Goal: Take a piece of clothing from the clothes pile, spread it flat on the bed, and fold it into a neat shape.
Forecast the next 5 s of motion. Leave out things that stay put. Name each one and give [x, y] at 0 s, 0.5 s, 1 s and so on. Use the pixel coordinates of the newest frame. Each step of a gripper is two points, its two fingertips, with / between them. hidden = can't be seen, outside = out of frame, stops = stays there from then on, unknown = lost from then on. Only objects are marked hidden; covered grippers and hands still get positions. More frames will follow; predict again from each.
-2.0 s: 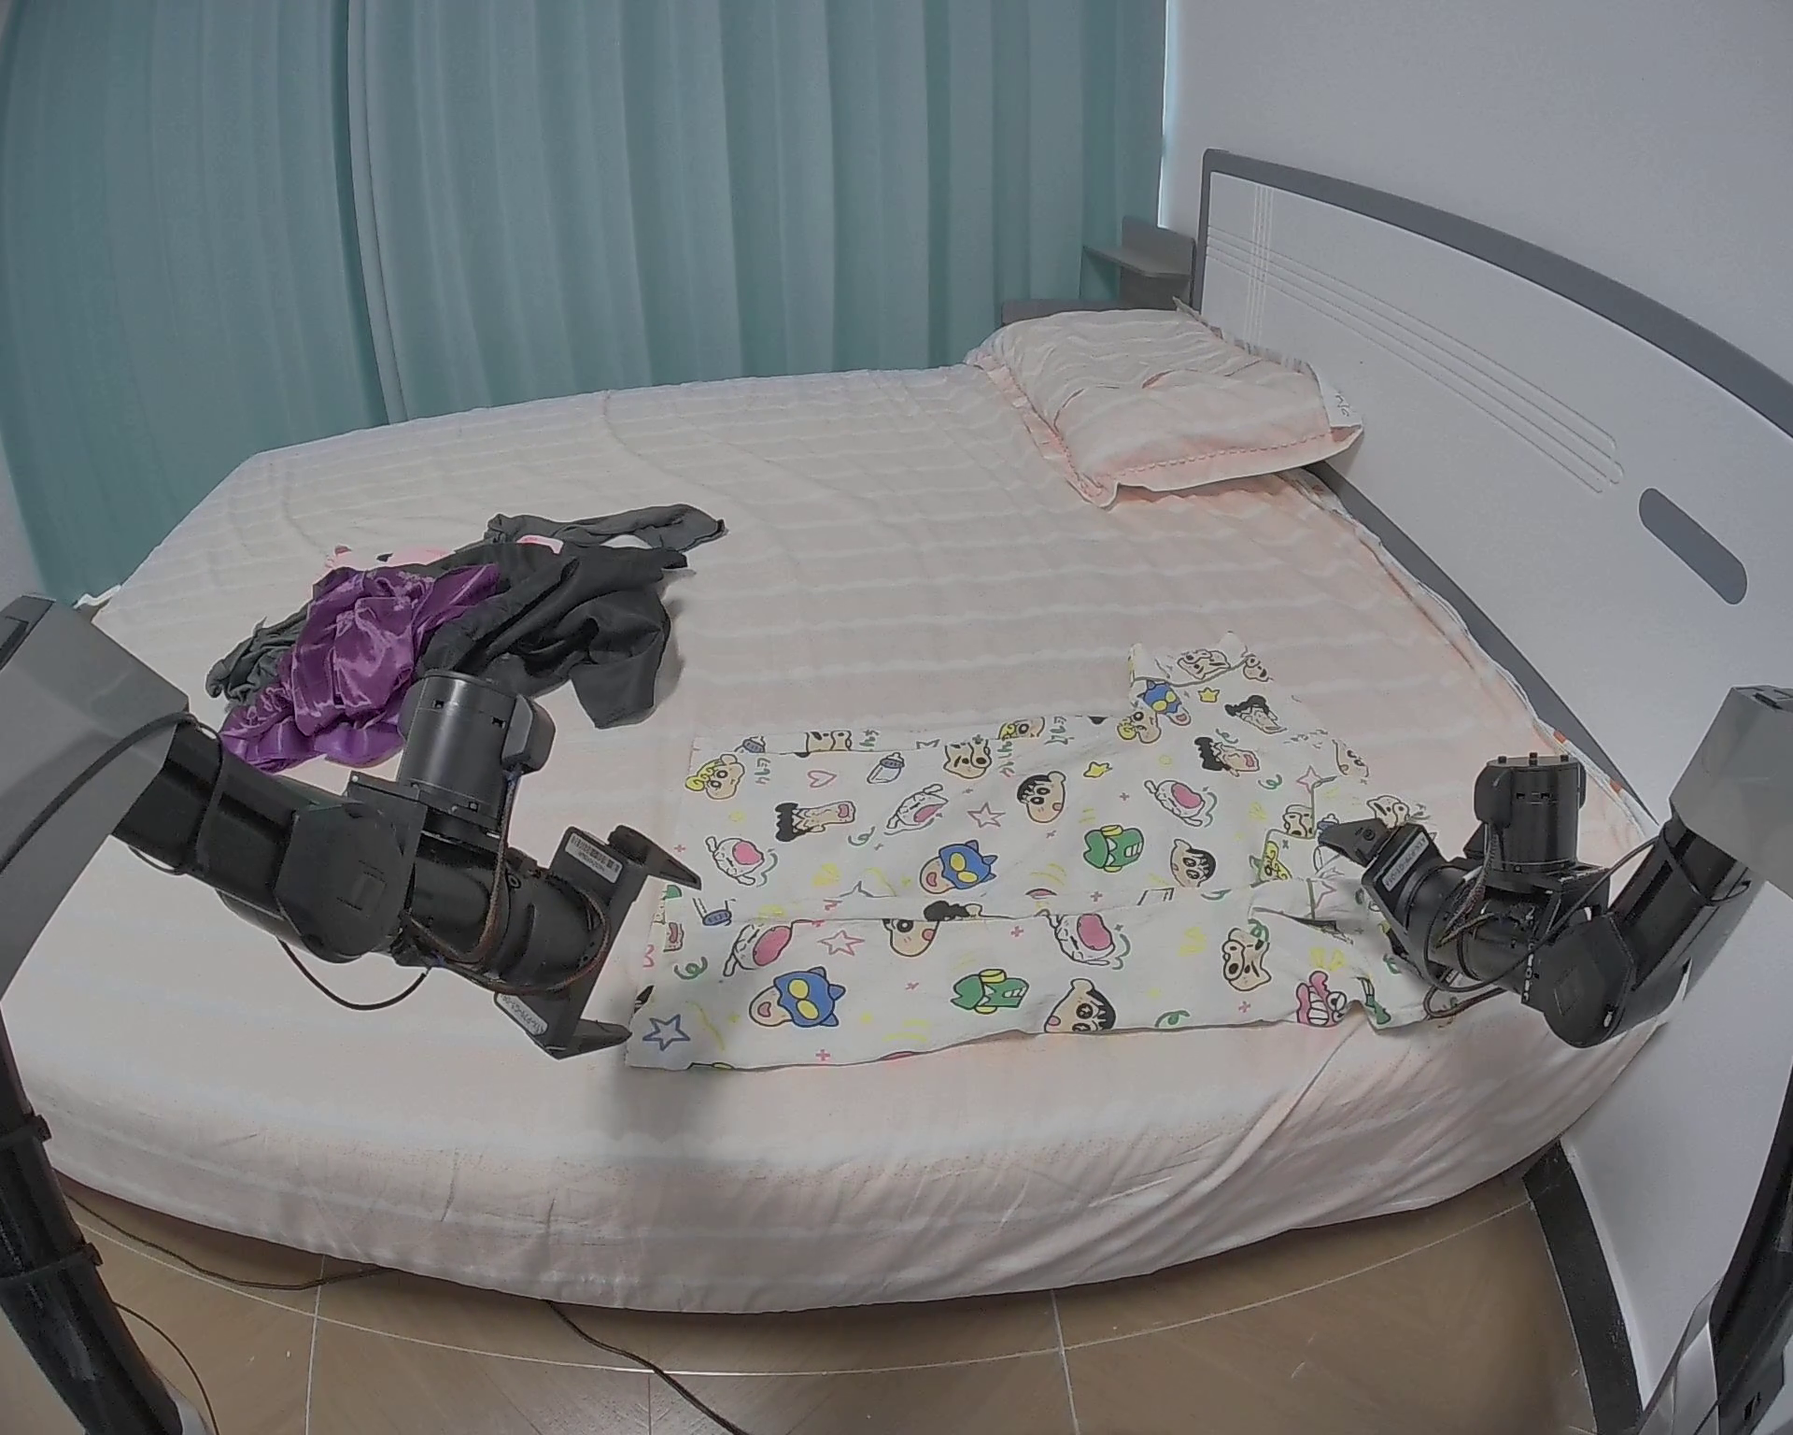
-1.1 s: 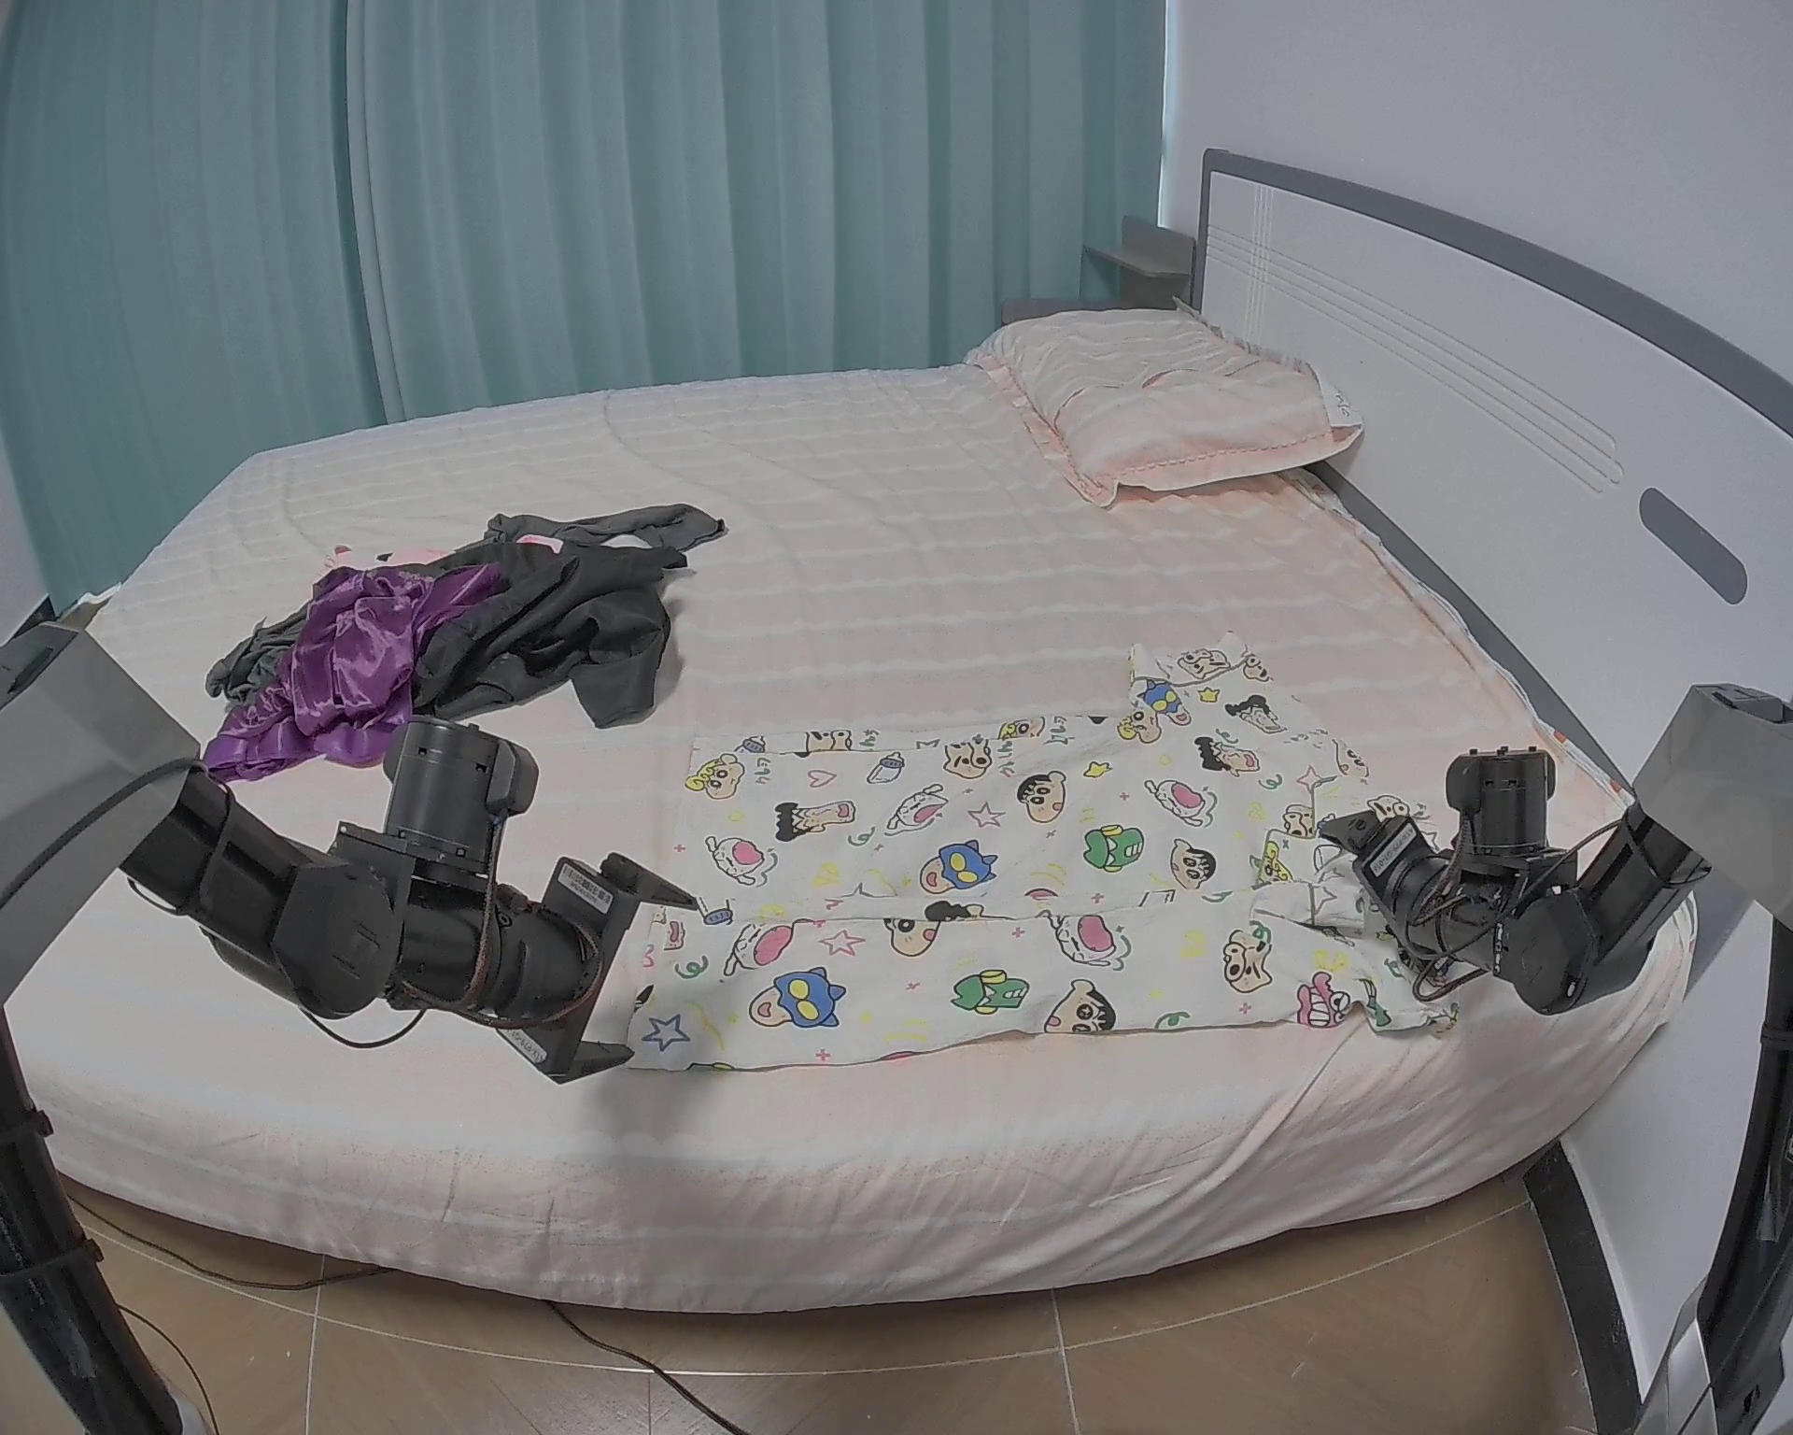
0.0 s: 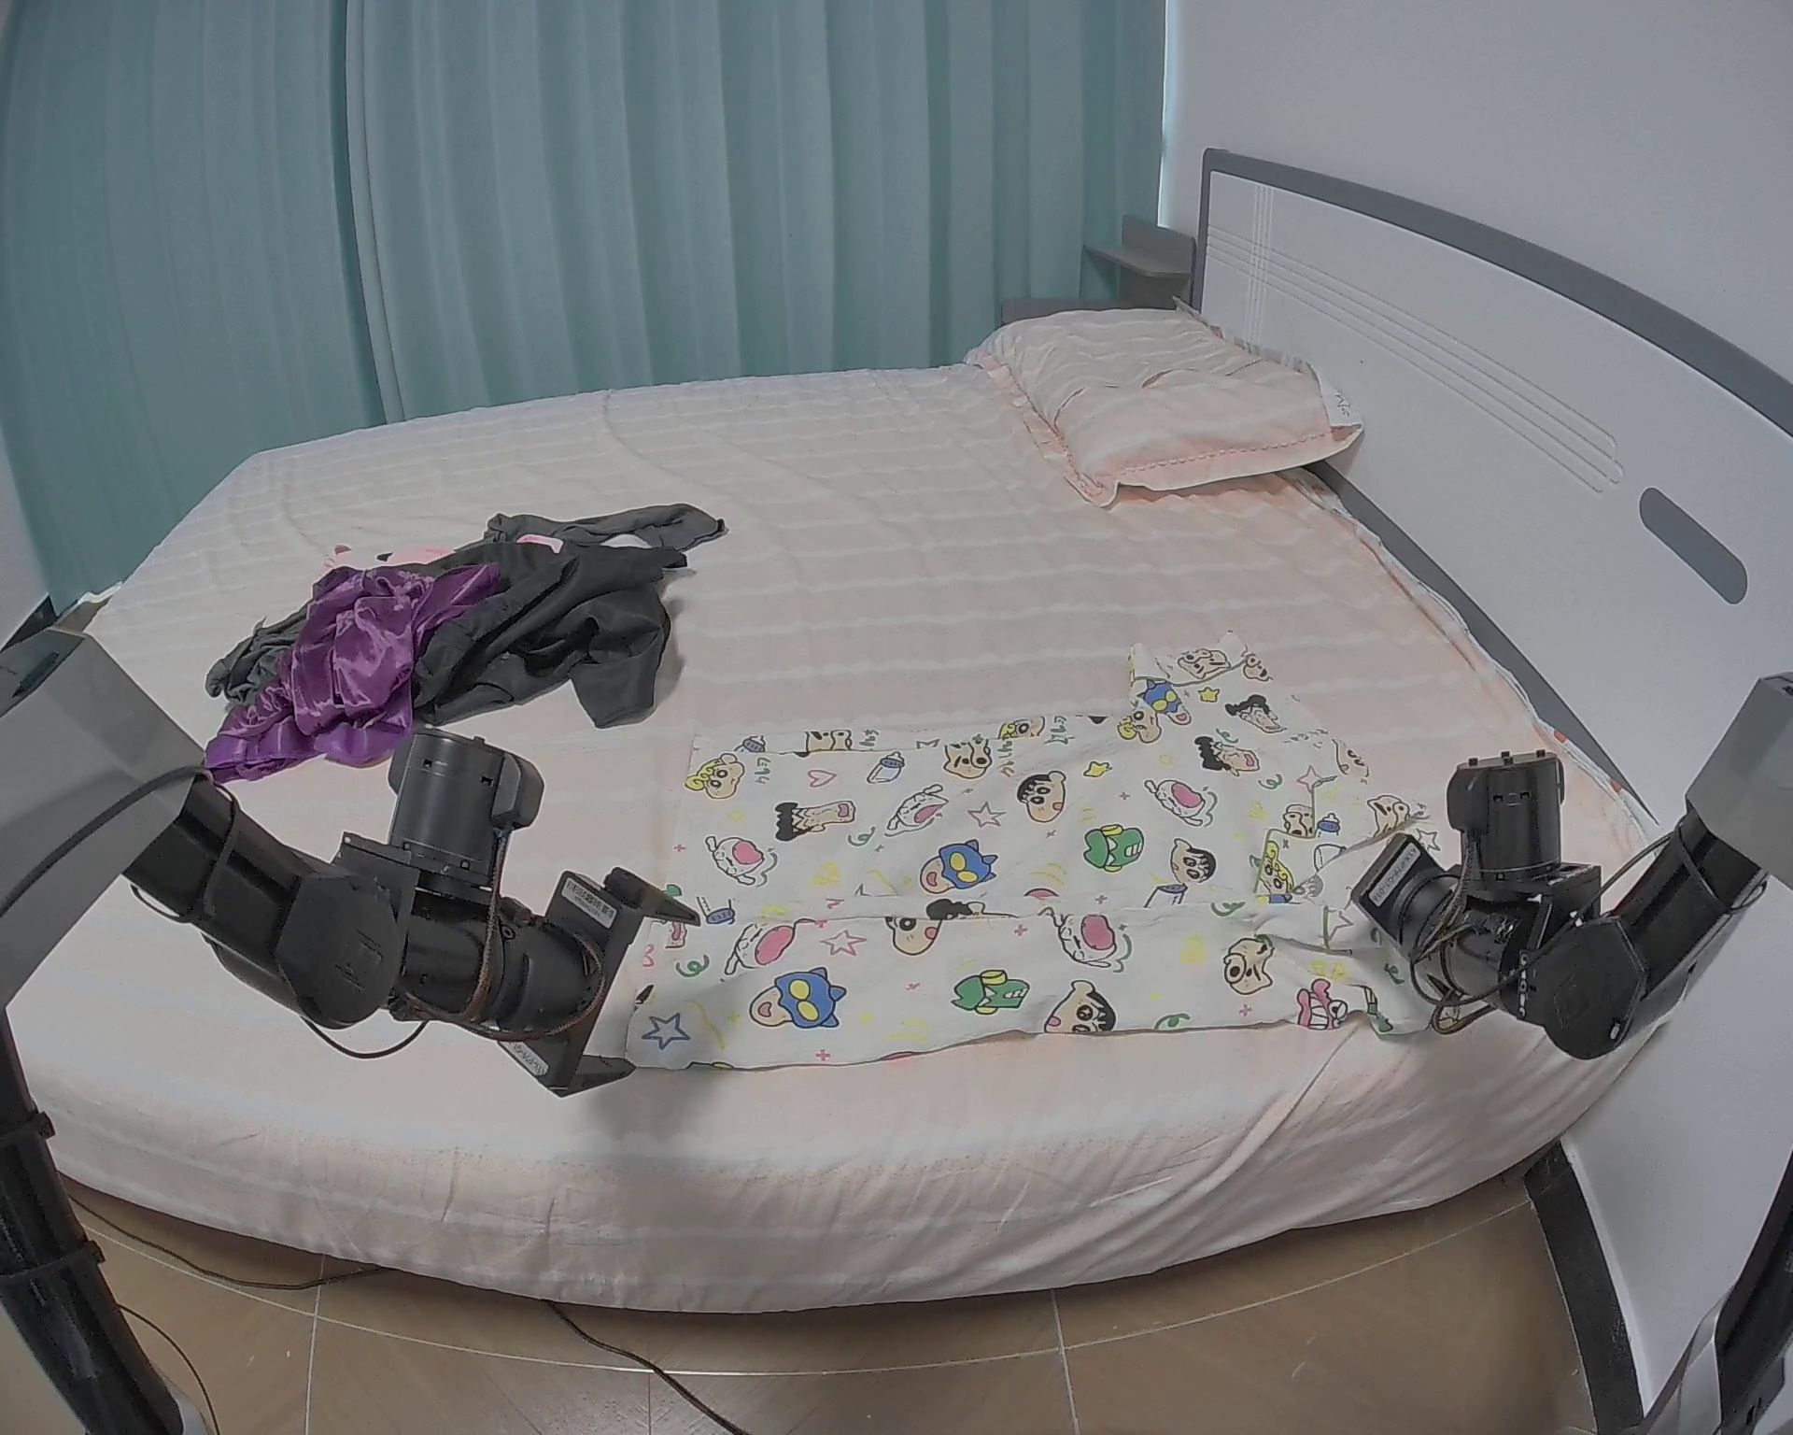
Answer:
robot's right gripper: [1373, 898]/[1377, 902] [1369, 936]/[1373, 940] [1326, 953]/[1421, 1031] [1393, 849]/[1464, 944] [1385, 854]/[1451, 951] [1378, 855]/[1441, 953] [1432, 919]/[1435, 923] [1446, 946]/[1448, 950] [1443, 987]/[1447, 993] [1358, 940]/[1438, 1032] [1146, 916]/[1247, 998]

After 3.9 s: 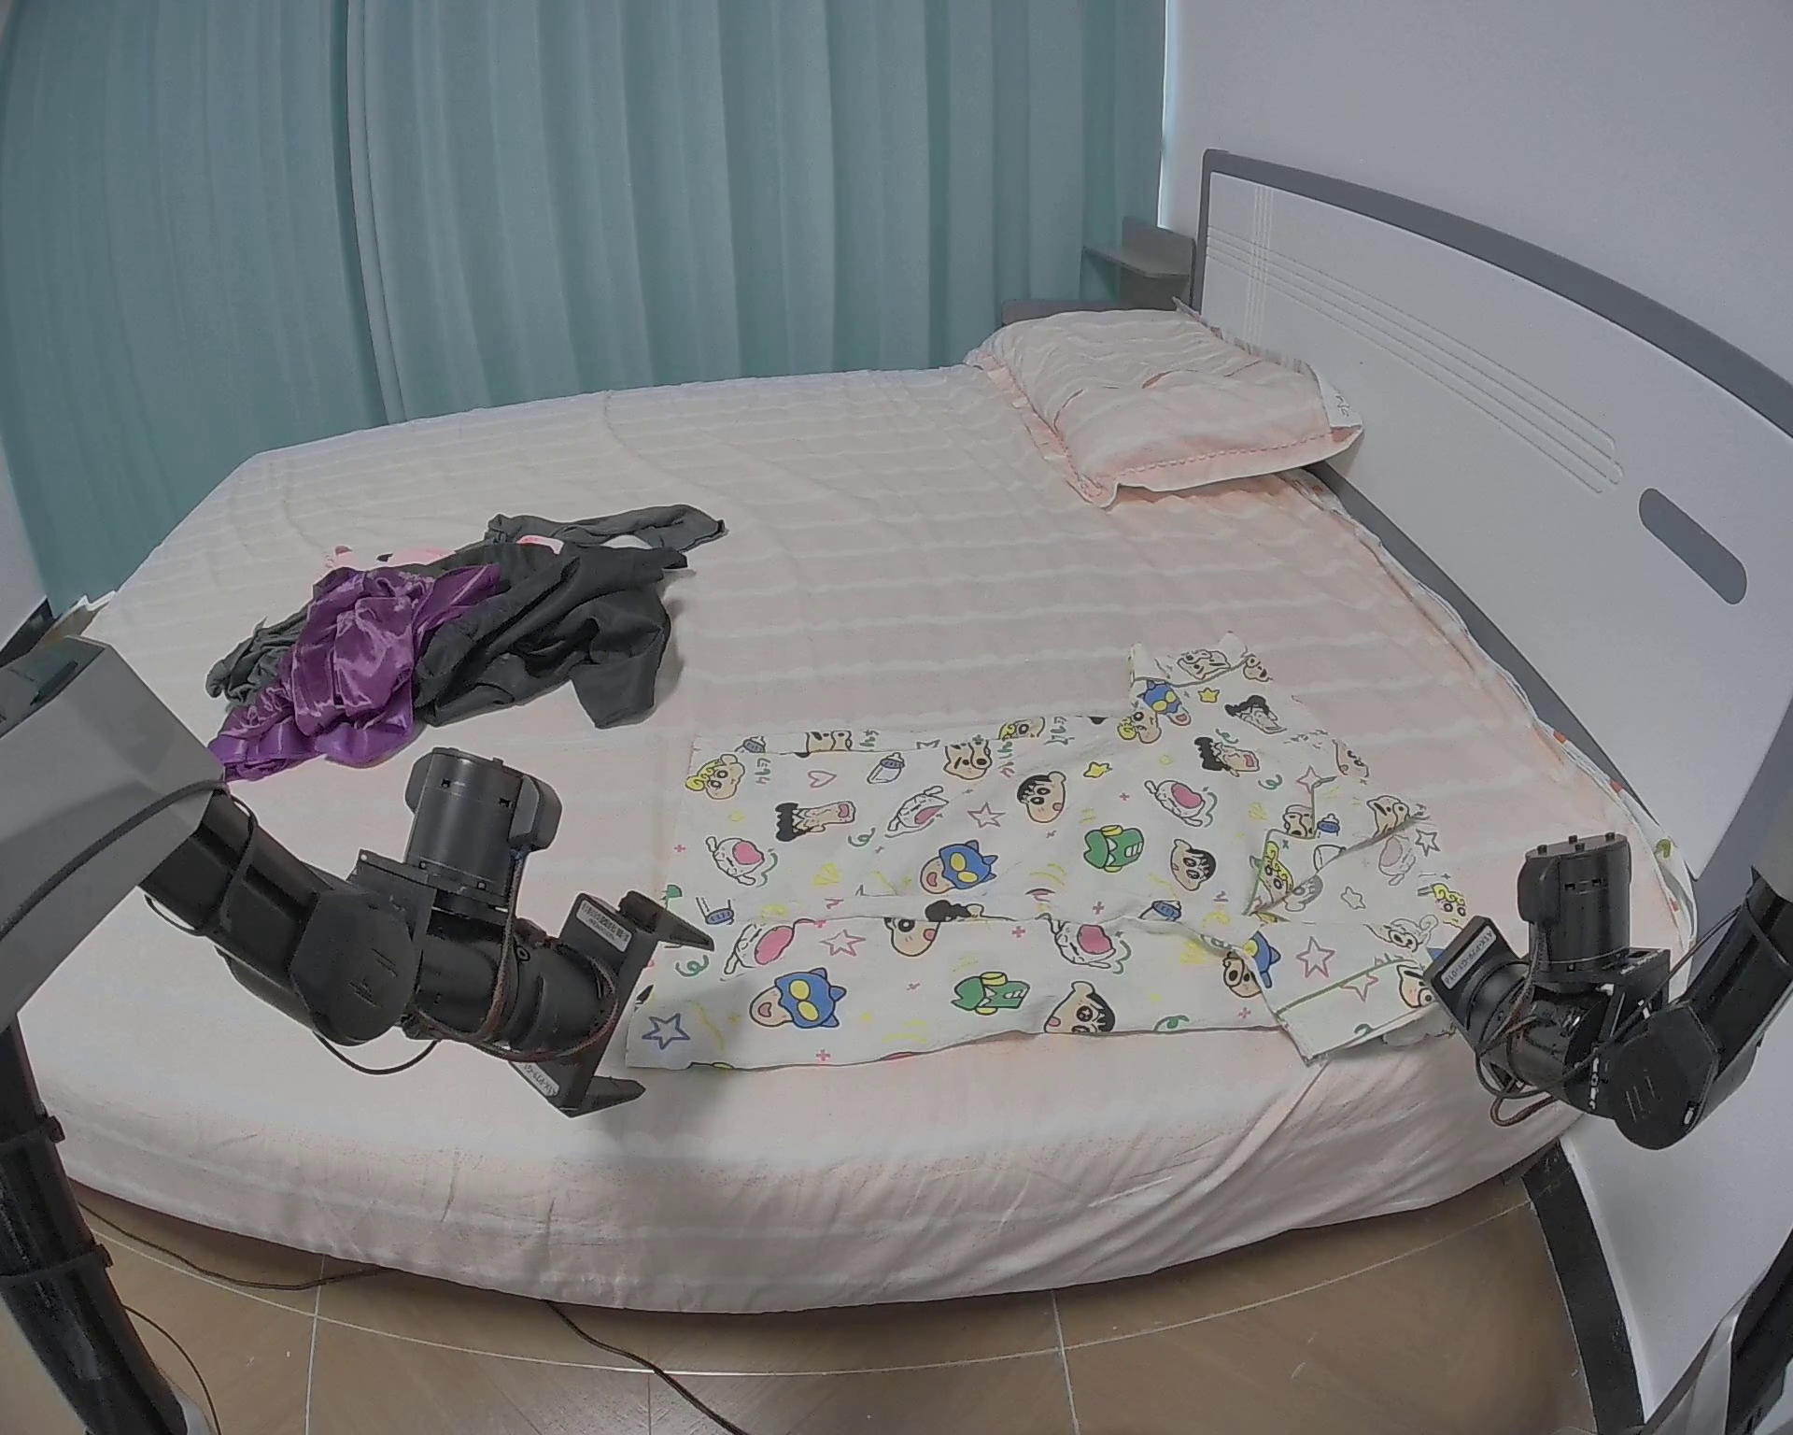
white cartoon-print shirt: [1059, 877] [1059, 877] [1059, 877] [1059, 877] [1058, 876] [1057, 875] [1056, 874] [1056, 874] [1061, 895] [1066, 924] [1008, 932]
robot's left gripper: [643, 1083]/[707, 948] [645, 1087]/[710, 953] [644, 1089]/[709, 954] [644, 1091]/[709, 956] [644, 1091]/[710, 956] [644, 1091]/[710, 957] [651, 1099]/[719, 965] [660, 1099]/[728, 965] [679, 1106]/[741, 964] stops
robot's right gripper: [1444, 982]/[1447, 987] [1393, 946]/[1468, 1039] [1174, 921]/[1273, 1004] [1103, 881]/[1203, 959] [1111, 830]/[1212, 901] [1108, 850]/[1214, 915] [1122, 879]/[1233, 942] [1229, 954]/[1339, 1022] [1325, 922]/[1422, 999] [1376, 878]/[1466, 961] [1369, 885]/[1459, 966]

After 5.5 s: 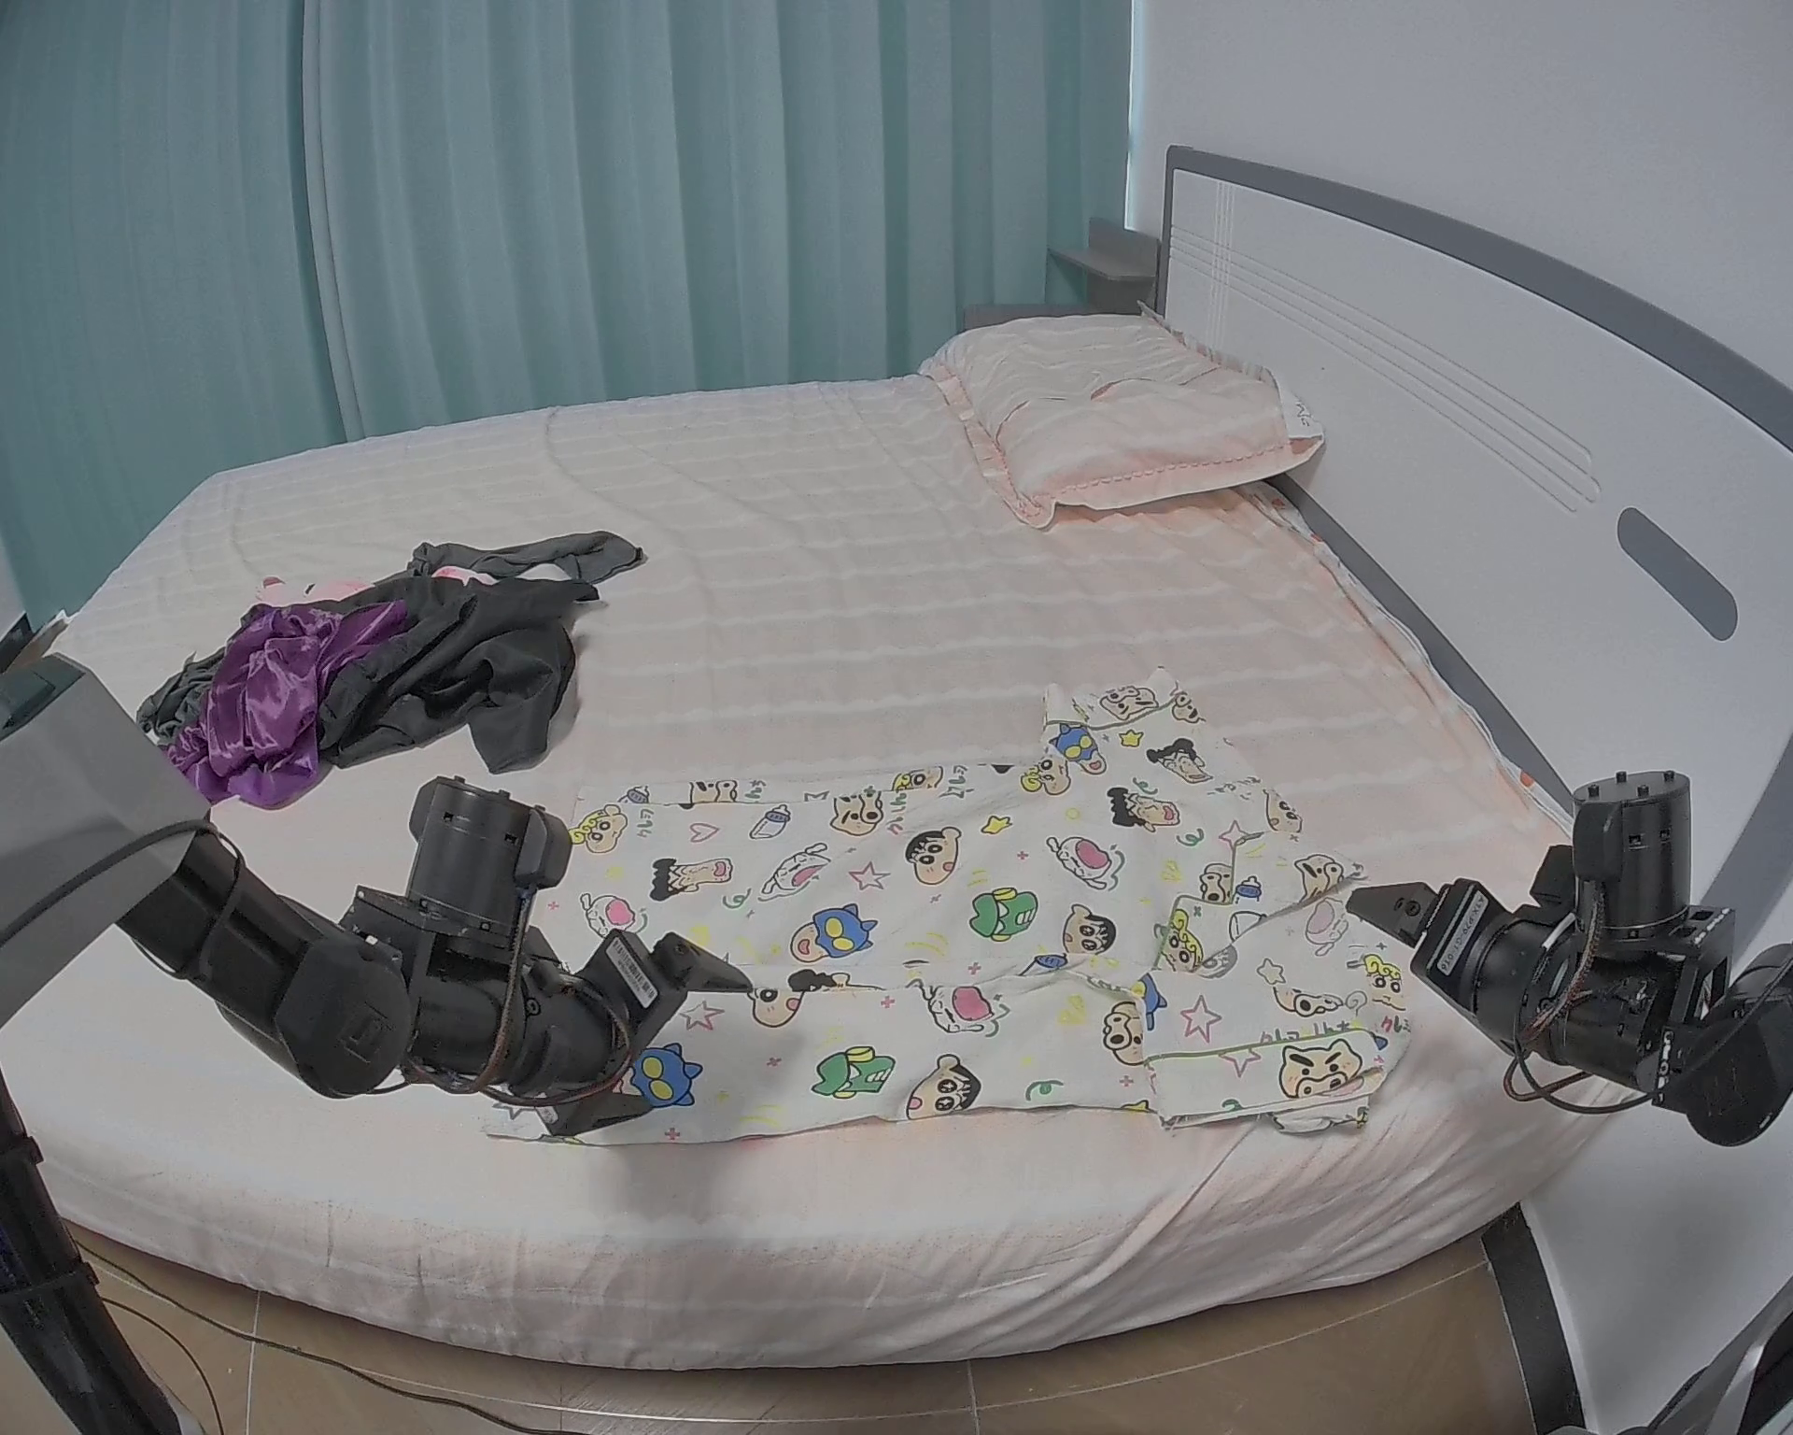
robot's left gripper: [651, 1100]/[743, 987] [575, 1081]/[670, 995] [534, 1042]/[615, 941] [501, 1014]/[585, 926] [500, 1030]/[582, 942] [511, 1021]/[590, 936] [526, 1029]/[606, 947] [560, 1009]/[564, 1005] stops
robot's right gripper: [1356, 903]/[1447, 981] [1341, 927]/[1435, 1000] [1333, 941]/[1429, 1012] [1330, 945]/[1427, 1015] [1327, 950]/[1424, 1019] [1320, 954]/[1418, 1022] [1319, 954]/[1418, 1022] [1334, 949]/[1428, 1018] [1320, 962]/[1404, 996] [1275, 1013]/[1347, 1030] [1313, 1004]/[1316, 1004]

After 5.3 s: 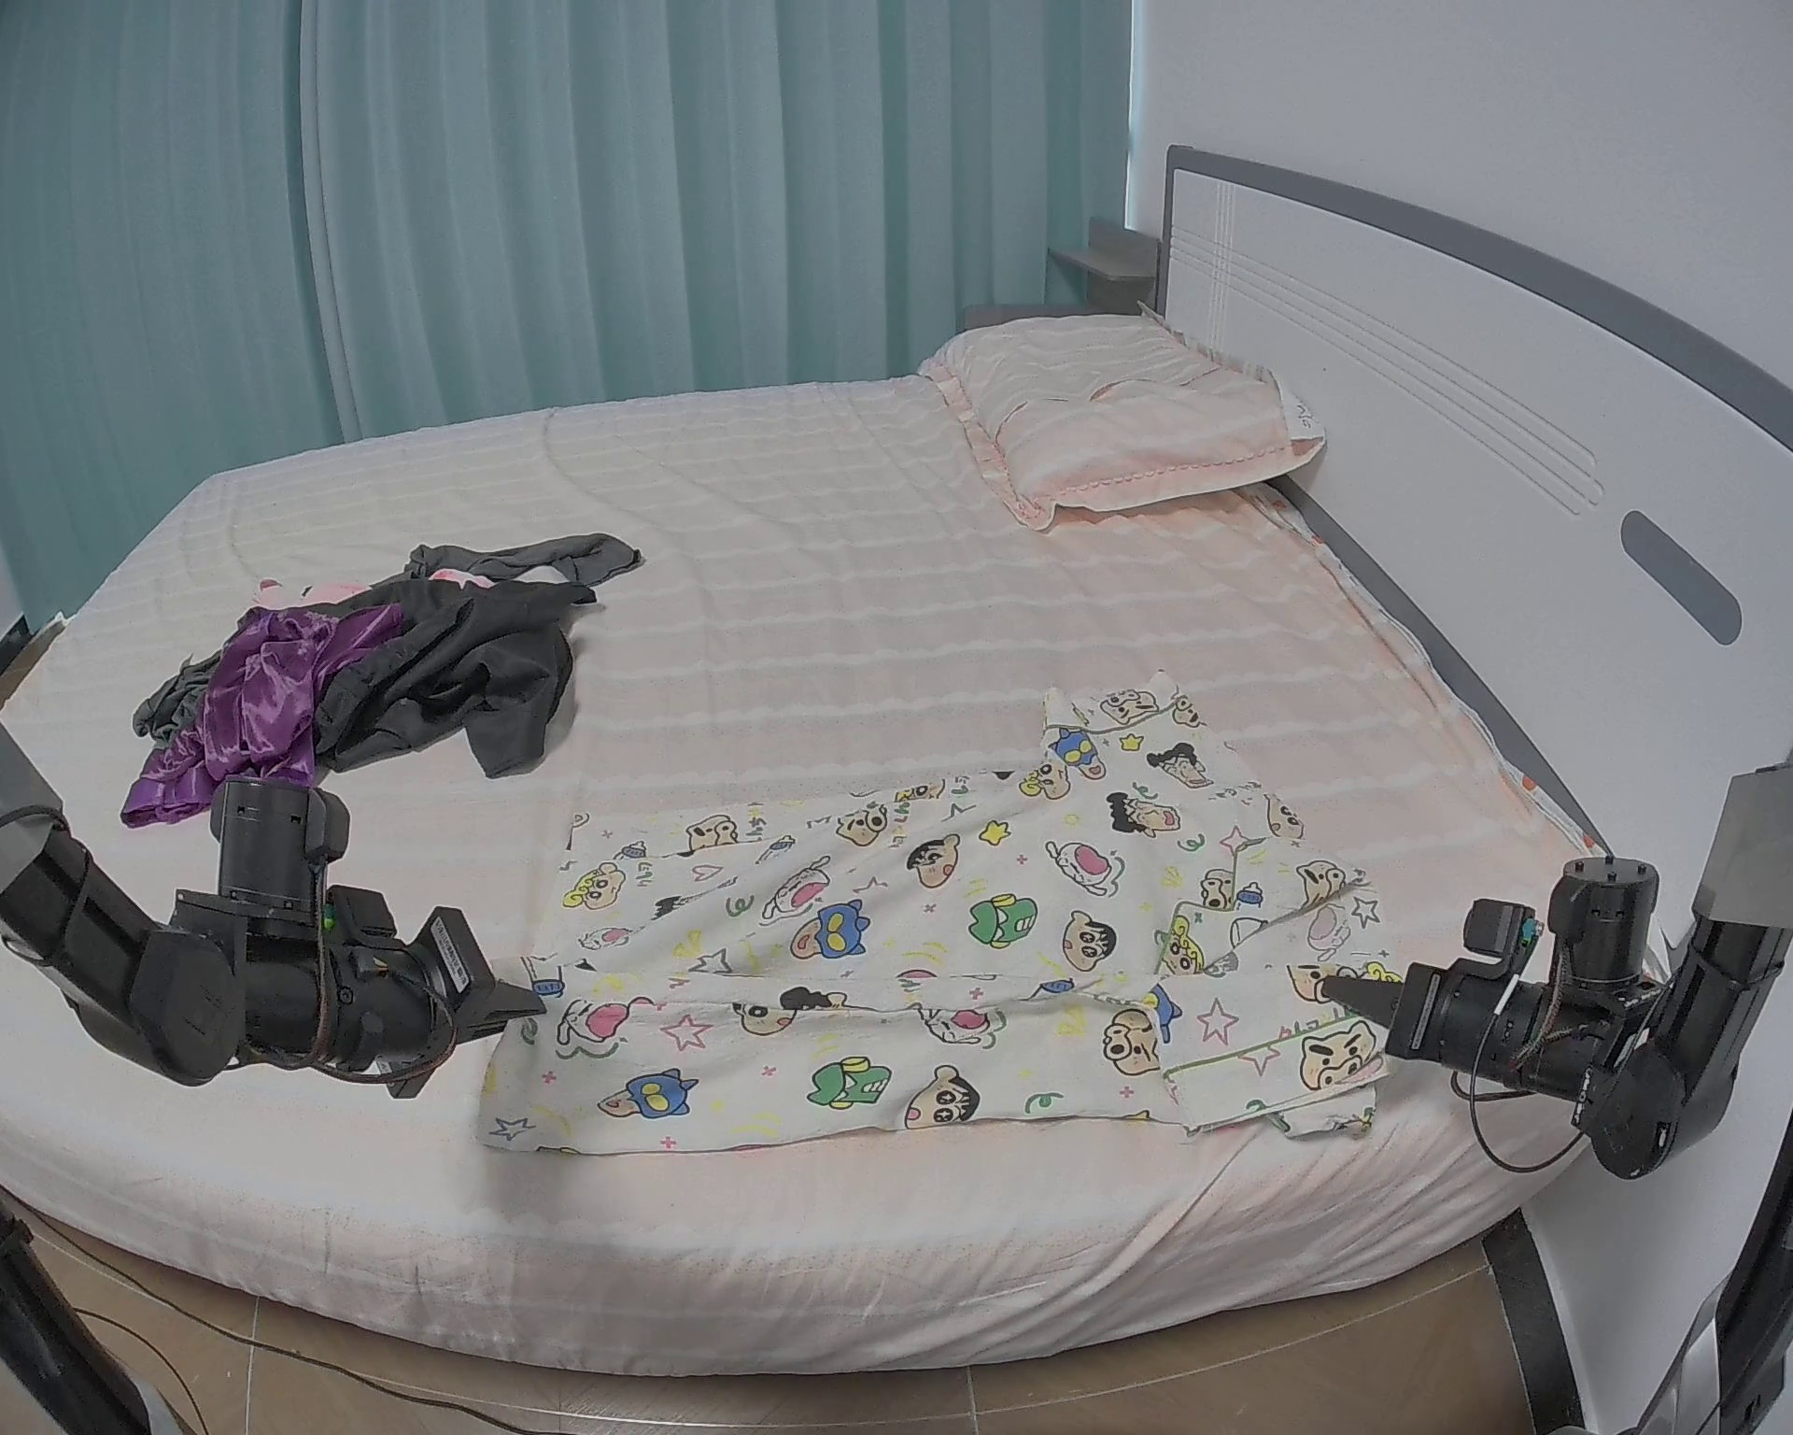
robot's left gripper: [537, 1010]/[541, 1005] [522, 993]/[526, 988] [493, 1035]/[570, 941] [506, 896]/[577, 800] [564, 893]/[641, 814] [562, 881]/[636, 799] [570, 869]/[642, 792] [593, 815]/[597, 811] [579, 770]/[582, 766] [560, 774]/[577, 745] [538, 830]/[592, 733]

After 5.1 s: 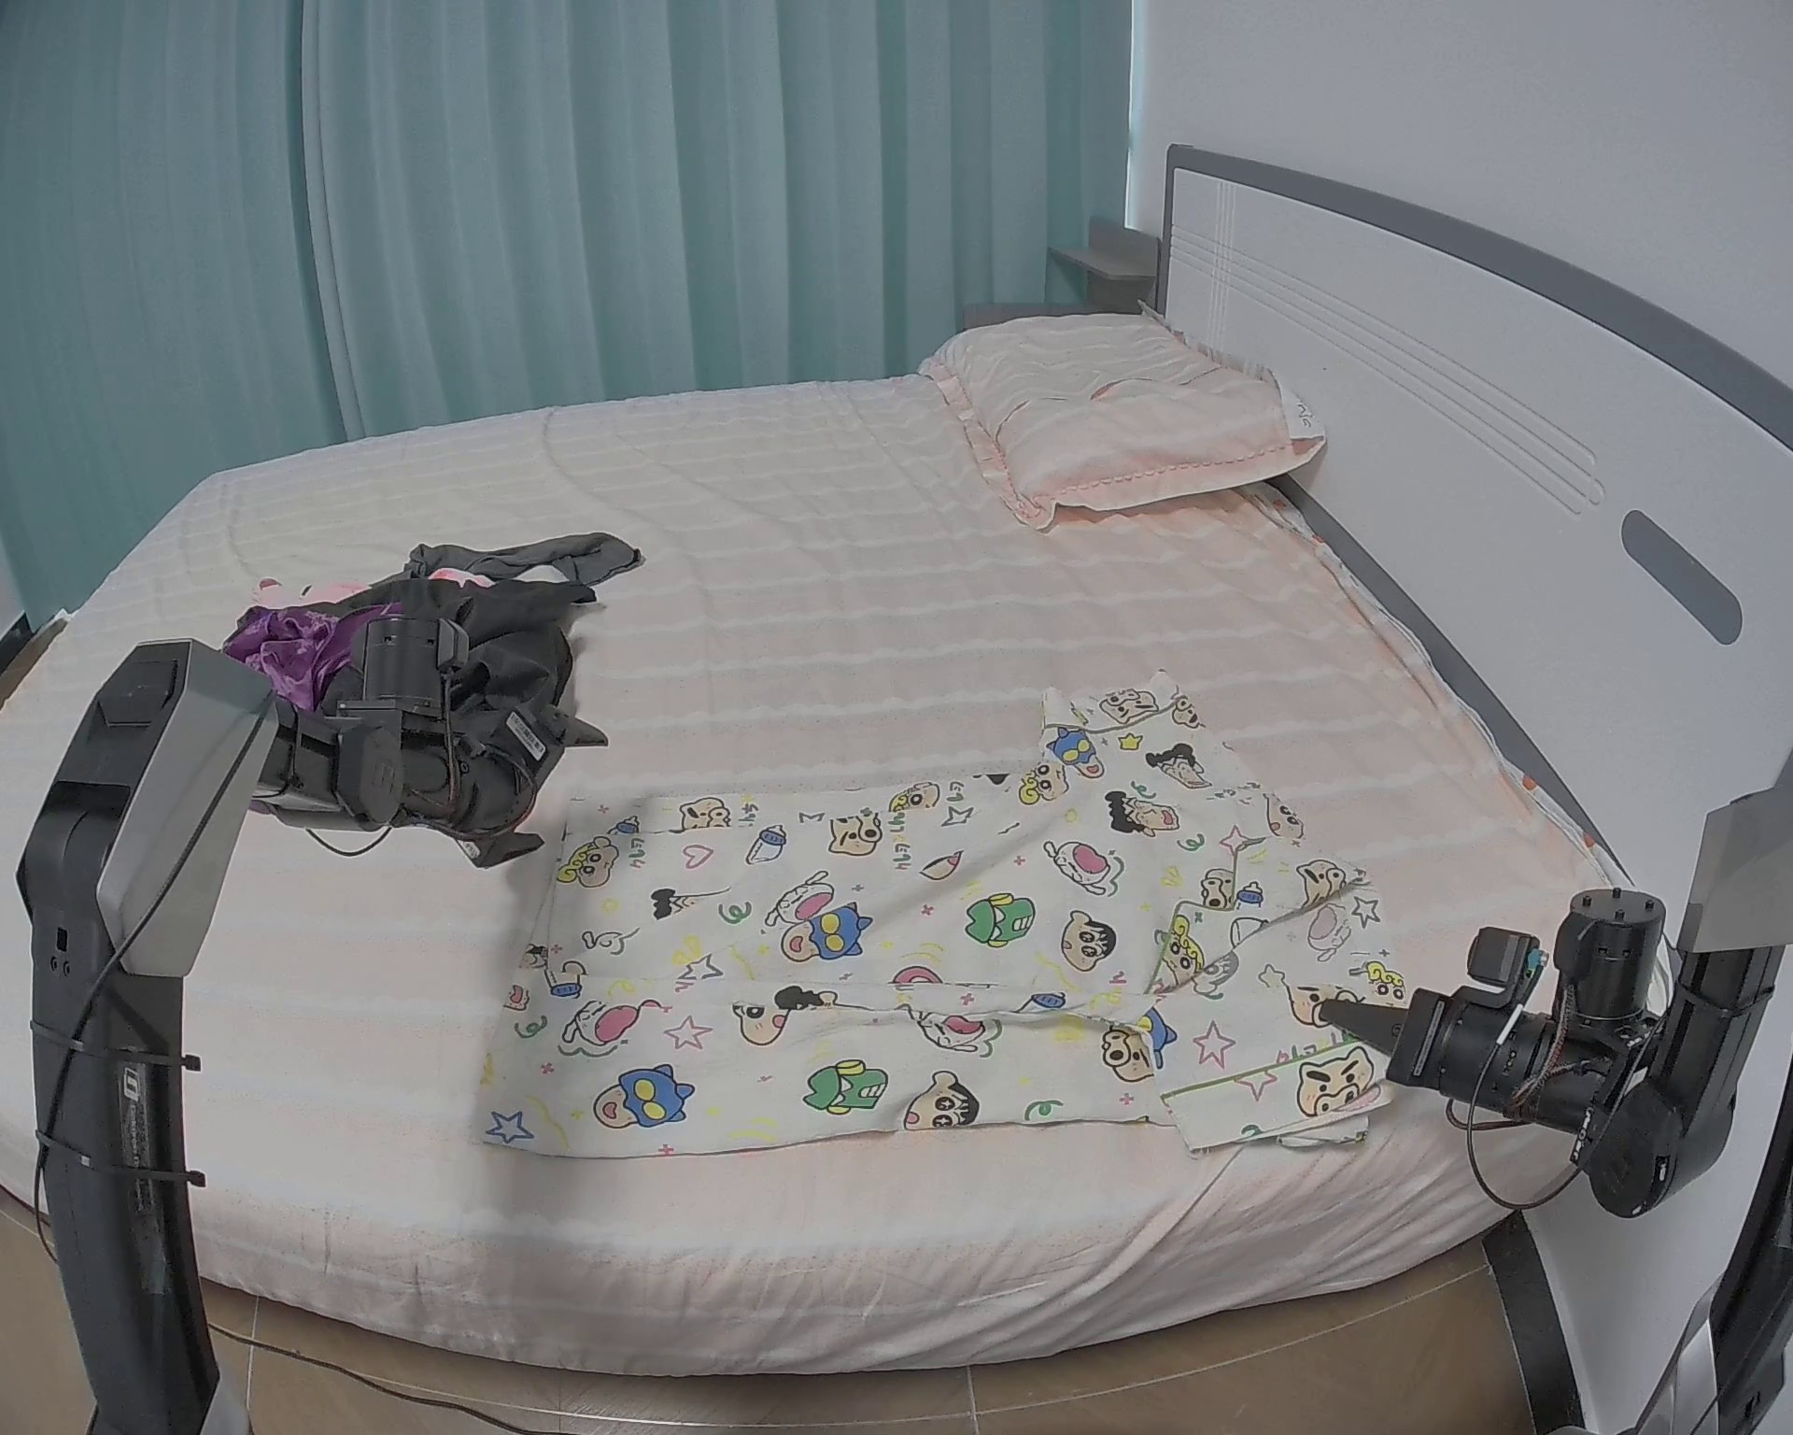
white cartoon-print shirt: [950, 947] [950, 947] [950, 947] [950, 947] [951, 956] [955, 979] [962, 1042] [964, 1059] stops
robot's left gripper: [539, 838]/[600, 746] [559, 851]/[633, 772] [579, 838]/[604, 817] [577, 815]/[581, 811] [549, 804]/[553, 799] [541, 814]/[545, 808] [534, 820]/[537, 814] [535, 838]/[538, 832] [554, 838]/[557, 833] [566, 886]/[569, 882] [519, 913]/[573, 849]
robot's right gripper: [1327, 1007]/[1330, 1008] [1325, 1008]/[1329, 1008] [1325, 1009]/[1328, 1010] [1334, 992]/[1337, 993] [1324, 969]/[1391, 988] [1396, 920]/[1459, 948] [1416, 906]/[1477, 936] [1407, 905]/[1470, 932] [1385, 917]/[1449, 942] [1370, 943]/[1436, 967] [1355, 957]/[1424, 980]

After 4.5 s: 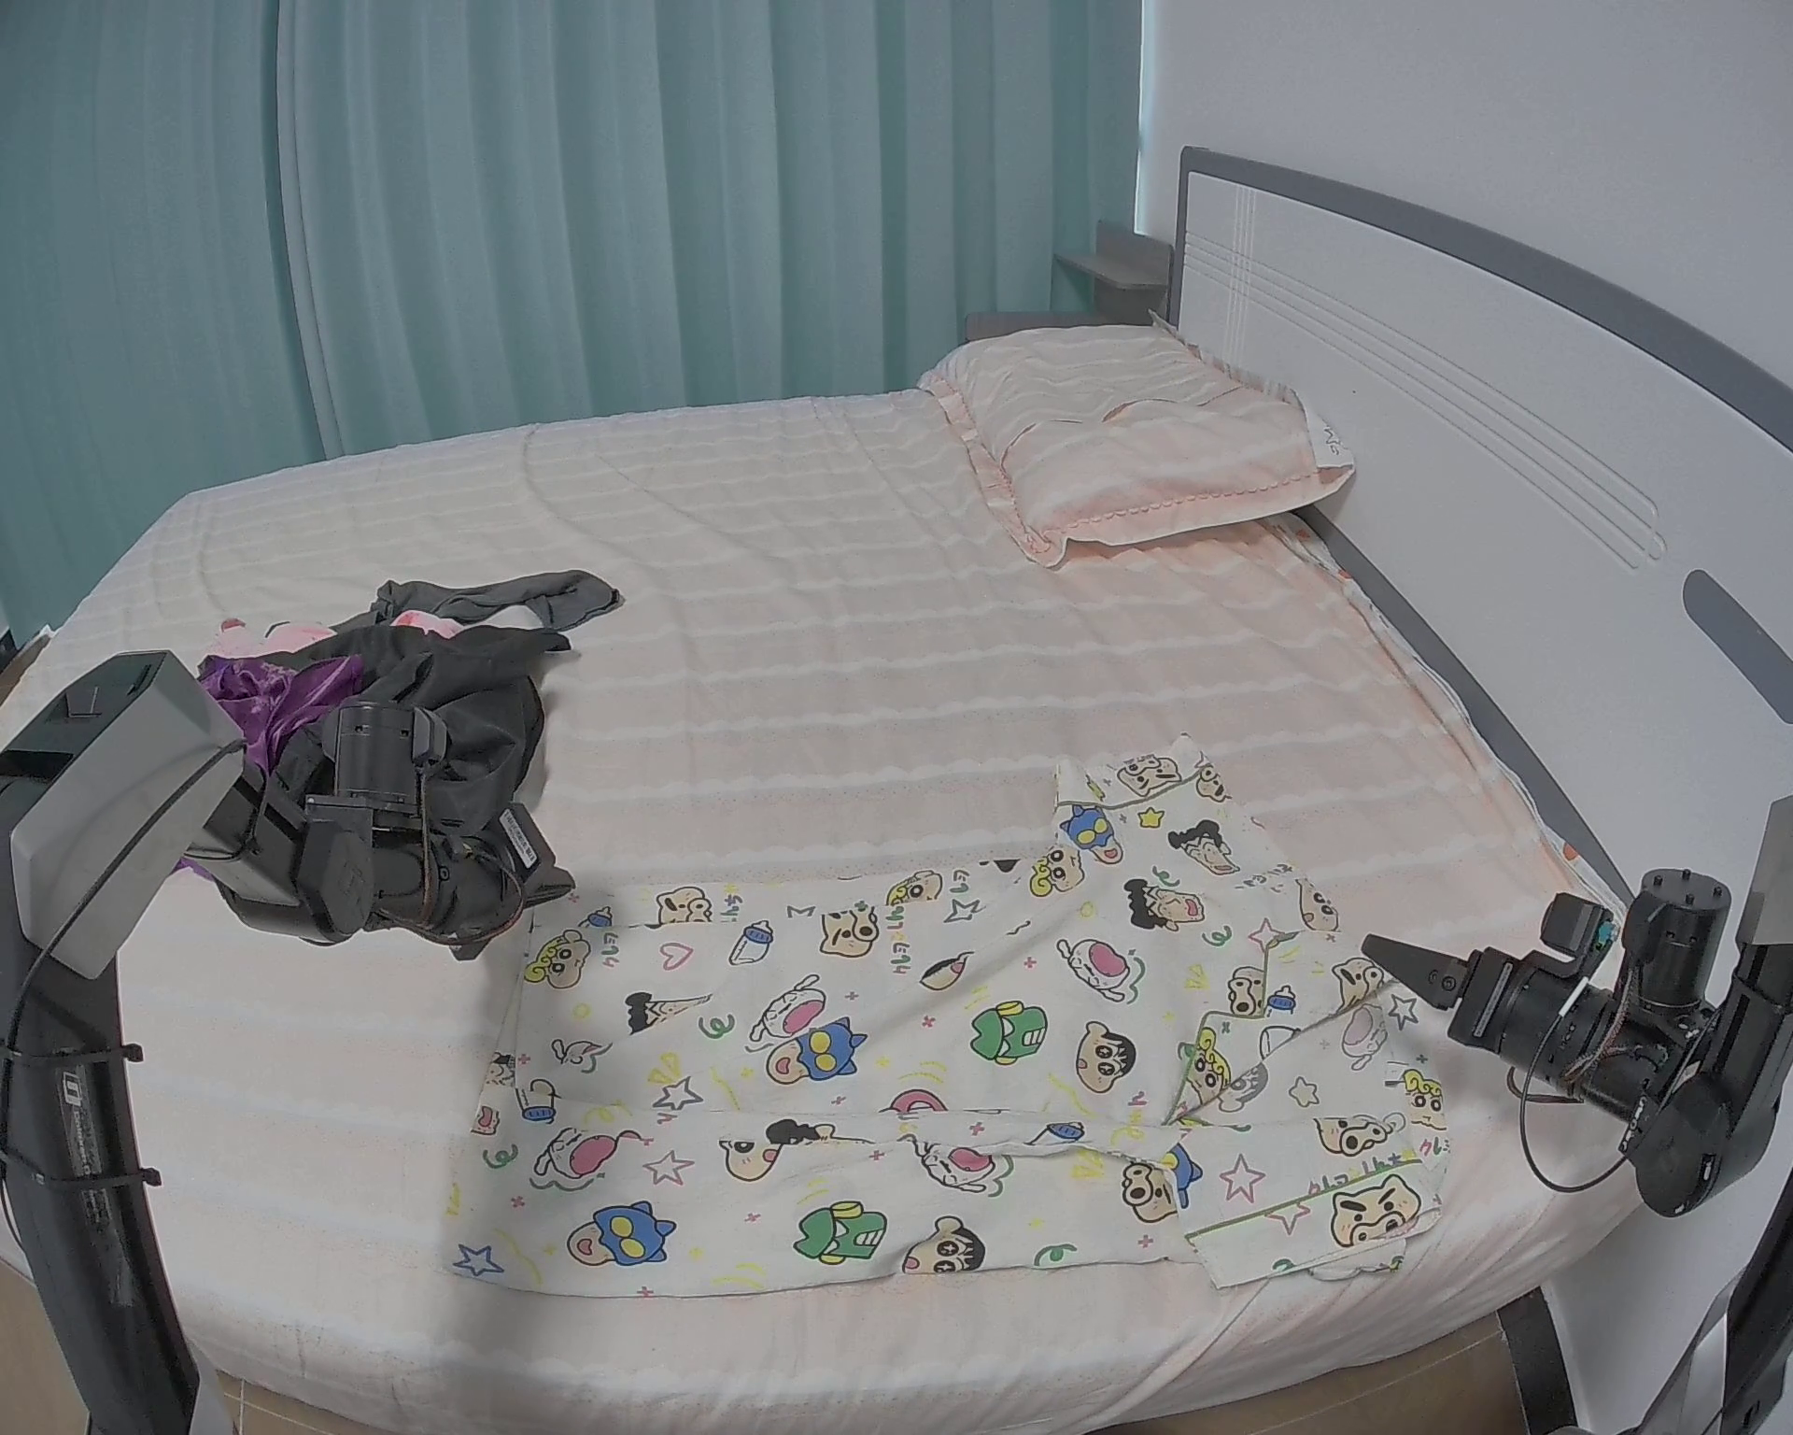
robot's left gripper: [566, 886]/[569, 882] [519, 913]/[573, 849] [530, 935]/[607, 861] [587, 909]/[592, 904] [567, 882]/[571, 878] [569, 850]/[572, 845] [566, 844]/[570, 839] [548, 828]/[551, 823] [546, 797]/[549, 792] stops
robot's right gripper: [1370, 943]/[1436, 967] [1355, 957]/[1424, 980] [1353, 959]/[1422, 981] [1332, 923]/[1403, 949] [1256, 813]/[1332, 850] [1223, 797]/[1302, 832] [1161, 806]/[1244, 837] [1223, 795]/[1227, 797] [1247, 779]/[1250, 781] [1169, 751]/[1245, 793] [1151, 747]/[1229, 789]

